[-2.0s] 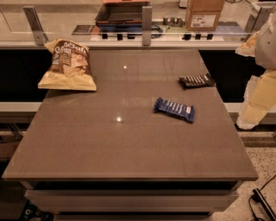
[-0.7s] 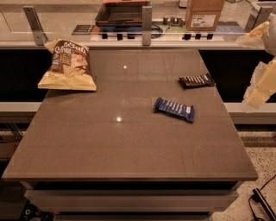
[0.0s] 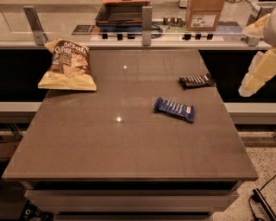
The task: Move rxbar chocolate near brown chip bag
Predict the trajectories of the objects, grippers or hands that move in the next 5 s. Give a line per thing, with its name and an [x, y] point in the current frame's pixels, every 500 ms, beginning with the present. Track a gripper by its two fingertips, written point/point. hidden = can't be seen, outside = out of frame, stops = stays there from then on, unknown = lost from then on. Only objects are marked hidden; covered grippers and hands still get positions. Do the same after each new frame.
robot gripper with yellow fingers: [244, 31]/[243, 93] [243, 30]/[241, 89] [240, 32]/[240, 86] [237, 35]/[239, 87] [237, 38]/[238, 88] [236, 39]/[238, 88] [236, 41]/[237, 87] [234, 45]/[234, 88] [230, 48]/[231, 89] [227, 50]/[227, 90] [221, 52]/[223, 91]

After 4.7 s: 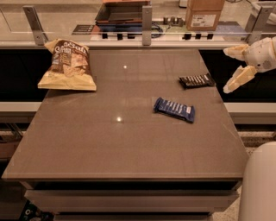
robot gripper with yellow fingers: [225, 51]/[226, 91] [219, 53]/[222, 91] [213, 54]/[218, 91] [209, 54]/[214, 90] [206, 54]/[211, 89] [203, 54]/[209, 89] [200, 55]/[207, 90] [197, 57]/[207, 91] [196, 59]/[206, 93] [194, 64]/[204, 94] [192, 71]/[200, 92]

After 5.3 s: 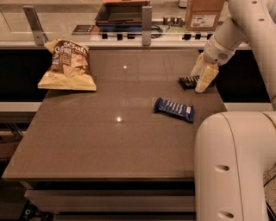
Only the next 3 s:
black chocolate rxbar: [197, 81] [195, 77] [195, 76] [193, 73] [191, 70] stops
robot gripper with yellow fingers: [192, 75]/[198, 91] [191, 71]/[195, 83] [191, 70]/[194, 80] [190, 68]/[193, 77] [190, 66]/[192, 70] [188, 63]/[190, 66] [187, 63]/[190, 66]

